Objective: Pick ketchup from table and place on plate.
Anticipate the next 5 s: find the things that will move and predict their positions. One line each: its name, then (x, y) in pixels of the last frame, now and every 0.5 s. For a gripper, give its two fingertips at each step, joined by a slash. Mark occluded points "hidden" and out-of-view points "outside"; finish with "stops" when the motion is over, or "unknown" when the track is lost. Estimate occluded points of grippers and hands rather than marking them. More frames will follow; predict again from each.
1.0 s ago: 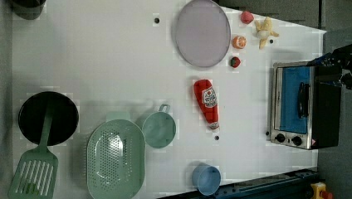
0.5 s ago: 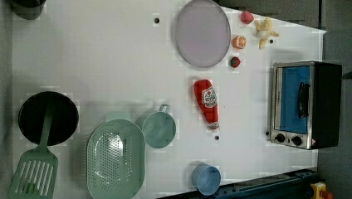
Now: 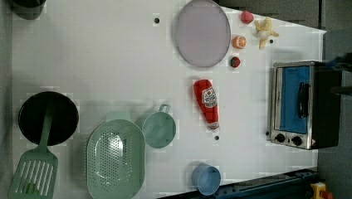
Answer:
red plush ketchup bottle: (207, 103) (207, 103) (207, 103) (207, 103) (207, 103) (213, 103) (219, 104) (225, 104) (241, 80) (257, 55) (249, 45)
robot gripper: (323, 66)/(331, 90) (258, 85)/(279, 90) (238, 93)/(258, 94) (219, 100)/(238, 98) (204, 104)/(219, 102) (209, 105)/(223, 103) (213, 105)/(226, 103) (218, 105)/(230, 103) (232, 81)/(245, 78) (247, 55)/(260, 53) (239, 44)/(252, 41)

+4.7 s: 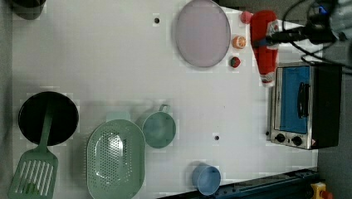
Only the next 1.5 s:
red plush ketchup bottle: (265, 45) (238, 45) (213, 45) (211, 42)
robot gripper: (254, 44)/(267, 41) (228, 43)/(240, 41) (204, 42)/(216, 41) (201, 38)/(221, 37)

